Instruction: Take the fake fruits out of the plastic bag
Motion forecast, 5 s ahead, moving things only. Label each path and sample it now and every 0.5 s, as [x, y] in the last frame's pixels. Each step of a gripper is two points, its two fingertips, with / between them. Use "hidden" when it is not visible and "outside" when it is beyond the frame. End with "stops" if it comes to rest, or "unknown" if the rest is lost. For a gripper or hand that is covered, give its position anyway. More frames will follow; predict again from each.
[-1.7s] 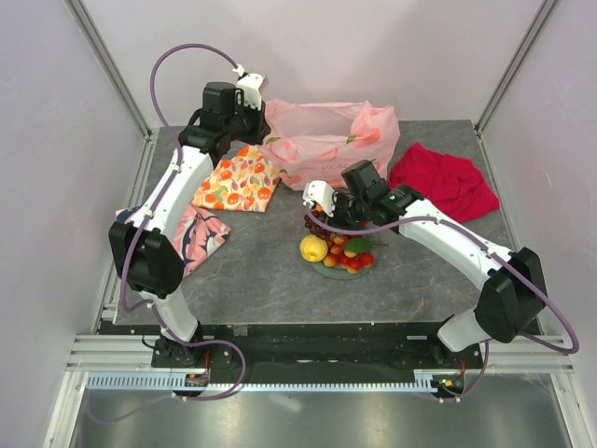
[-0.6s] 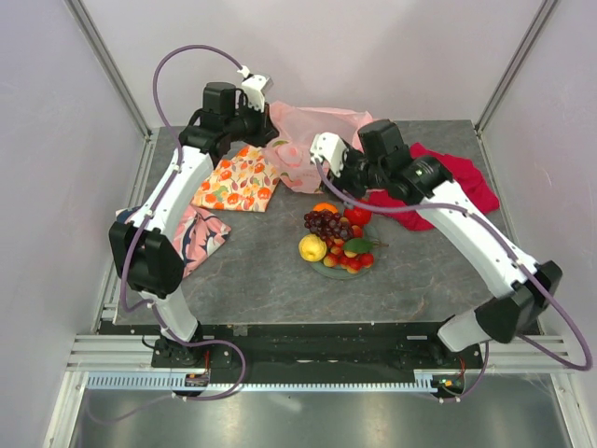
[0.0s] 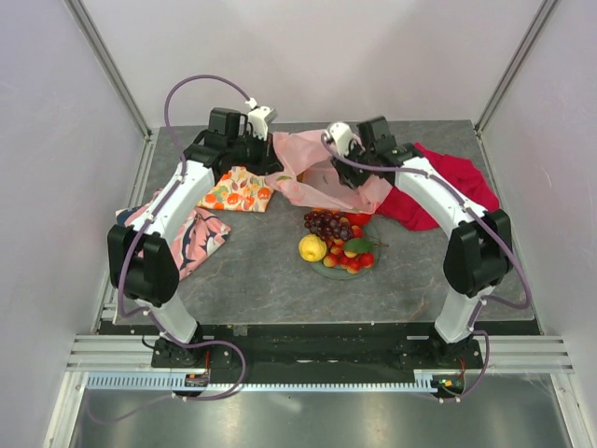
pink plastic bag: [328, 173] [328, 176] [319, 171] [325, 164] [364, 122] [388, 160] [375, 168] [377, 168] [379, 168] [380, 167] [384, 169]
brown kiwi: [299, 177] [297, 180] [293, 180] hidden hidden hidden [398, 177] [403, 181] stops
robot's left gripper: [283, 168]/[283, 168] [278, 189]/[278, 189] [260, 181]/[261, 182] [277, 156]/[277, 156] [381, 89]/[381, 89] [334, 165]/[334, 165] [327, 183]/[327, 183] [330, 182]/[330, 182] [332, 182]/[332, 182] [333, 179]/[333, 179] [334, 173]/[334, 173]
robot's right gripper: [341, 182]/[346, 176] [331, 170]/[341, 157] [319, 173]/[331, 161] [314, 171]/[322, 164] [374, 157]/[386, 152] [374, 167]/[388, 162] [377, 179]/[391, 174] [391, 180]/[408, 172] [394, 186]/[412, 176] [399, 191]/[413, 182] [396, 161]/[404, 156]

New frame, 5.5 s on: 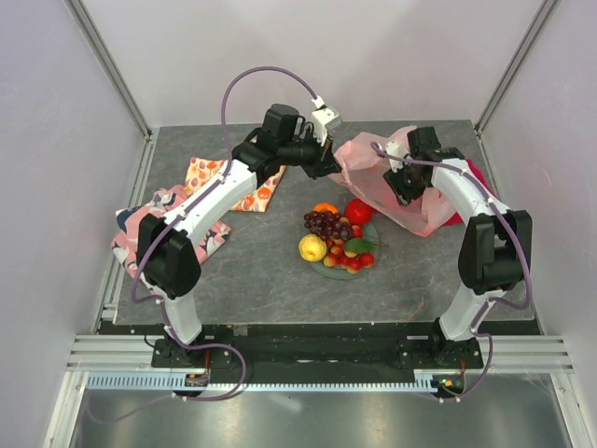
pink plastic bag: [396, 180] [402, 186] [401, 184] [400, 175] [410, 178] [357, 157] [334, 146] [328, 137] [326, 132] [326, 129] [330, 128]
brown kiwi: hidden [437, 210] [434, 208] [430, 191] [402, 176] [371, 188] [375, 212] [385, 228] [378, 228] [370, 230] [364, 230]
yellow pear: [312, 248] [312, 248] [312, 248] [312, 248] [312, 248] [312, 248] [312, 248] [312, 248] [312, 248] [309, 248] [273, 289]
bunch of dark grapes: [327, 225] [327, 225] [327, 225] [327, 225] [327, 225] [327, 225] [327, 225] [327, 225] [327, 225] [323, 225] [296, 242]
robot's left gripper: [342, 169]/[342, 169] [350, 183]/[350, 183] [350, 185]/[350, 185] [348, 186]/[348, 186] [347, 168]/[347, 168] [288, 117]/[288, 117] [274, 115]/[274, 115] [263, 100]/[266, 101] [262, 112]/[269, 114] stops
robot's right gripper: [399, 202]/[410, 194] [424, 216]/[441, 200] [426, 213]/[445, 201] [423, 198]/[436, 190] [398, 184]/[410, 175] [366, 195]/[373, 184] [377, 230]/[385, 221] [386, 239]/[395, 231] [374, 235]/[382, 231] [364, 233]/[373, 229] [369, 236]/[385, 227]

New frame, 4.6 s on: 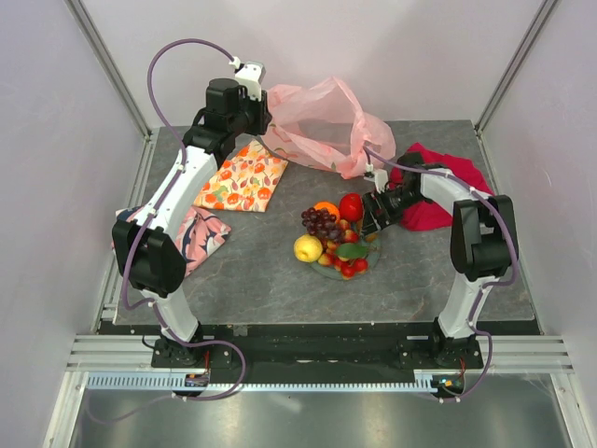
pink plastic bag: [326, 129] [330, 128] [331, 130] [330, 138] [323, 135] [325, 143] [322, 141] [301, 134] [311, 128] [319, 126] [319, 126]
red apple: [352, 207] [354, 196] [347, 174] [350, 175] [347, 170] hidden hidden [350, 173] [346, 170] stops
yellow pear: [308, 248] [270, 291] [270, 286] [271, 292] [271, 290] [270, 290] stops
bunch of dark grapes: [322, 225] [294, 242] [293, 237] stops
robot's left gripper: [263, 114]/[271, 116] [264, 113]/[276, 116] [228, 129]/[254, 136] [235, 189]/[259, 197] [238, 196]/[261, 202] [246, 185]/[267, 191] [252, 186]/[273, 193] [258, 183]/[279, 191] [258, 179]/[279, 188] stops
robot's right gripper: [361, 236]/[375, 229] [372, 233]/[389, 223] [381, 212]/[400, 197] [352, 181]/[373, 170] [349, 173]/[371, 163] [359, 198]/[383, 191] [354, 164]/[376, 159] [286, 154]/[298, 144] [373, 140]/[389, 128] [354, 183]/[370, 175] [330, 178]/[347, 166]

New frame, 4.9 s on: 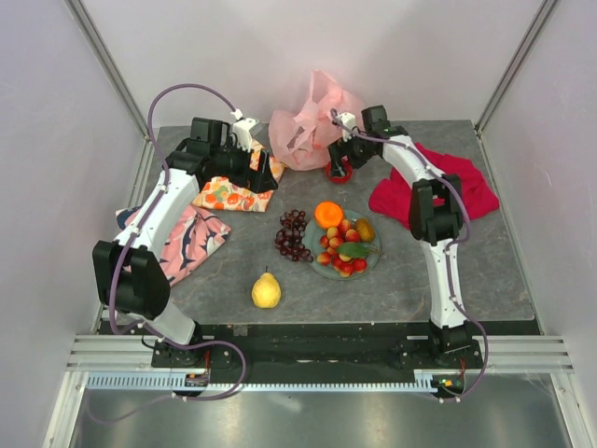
red apple: [339, 170] [355, 177] [365, 187] [357, 205] [354, 209] [353, 210] [352, 211] [351, 212] [346, 212] [357, 210] [350, 213]
orange: [328, 215] [328, 215] [328, 215] [324, 218] [324, 218] [324, 218] [324, 218] [322, 220] stops
robot's left gripper: [255, 175]/[277, 185] [255, 178]/[277, 188] [257, 180]/[278, 190] [257, 183]/[278, 193] [257, 184]/[278, 194] [257, 184]/[278, 194] [257, 184]/[278, 194] [258, 185]/[278, 194] [258, 186]/[278, 196] [246, 208]/[263, 224] [254, 245]/[262, 266]
robot's right gripper: [332, 175]/[348, 163] [332, 181]/[348, 170] [348, 194]/[363, 185] [341, 209]/[355, 207] [339, 213]/[354, 212] [339, 206]/[354, 204] [345, 208]/[359, 206] [343, 208]/[355, 207] [340, 213]/[354, 211] [359, 201]/[374, 199] [347, 205]/[361, 202]

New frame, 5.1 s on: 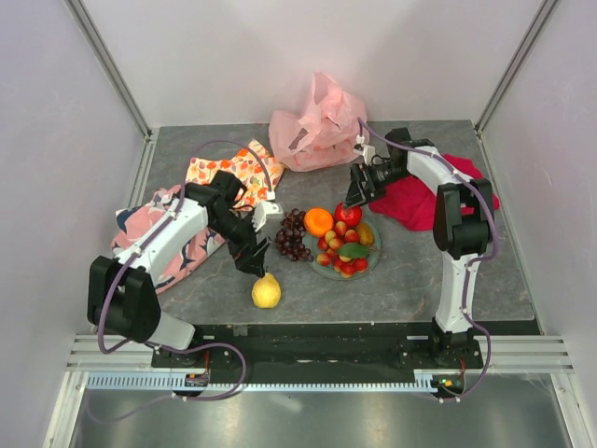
yellow pear: [266, 291] [267, 292] [265, 292] [266, 286] [289, 253] [310, 235] [316, 245] stops
robot's left gripper: [257, 253]/[264, 274] [263, 262]/[269, 288] [259, 273]/[275, 291] [263, 283]/[271, 289] [289, 236]/[299, 246] [307, 228]/[318, 236] [310, 238]/[322, 246] [304, 242]/[323, 253] [298, 237]/[316, 250] [276, 213]/[298, 224] [286, 231]/[286, 231]

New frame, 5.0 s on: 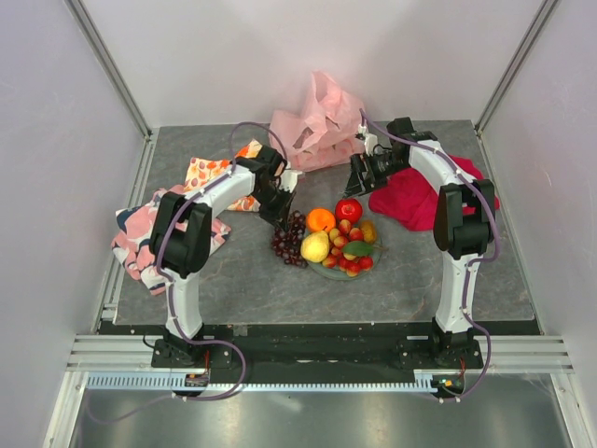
red apple: [348, 211] [348, 211] [349, 211] [349, 210] [349, 210] [349, 211] [349, 207] [349, 203] [348, 200] [345, 199] [338, 199]
bunch of dark grapes: [290, 240] [284, 219] [305, 209] [333, 218] [342, 222] [347, 224] [344, 224] stops
robot's left gripper: [286, 231]/[286, 231] [277, 208]/[277, 208] [306, 173]/[306, 173] [339, 201]/[339, 201] [349, 208]/[349, 208] [356, 205]/[356, 205] [357, 199]/[362, 203] [355, 190]/[362, 197] [325, 165]/[335, 172] [318, 170]/[329, 176] [313, 170]/[325, 175]

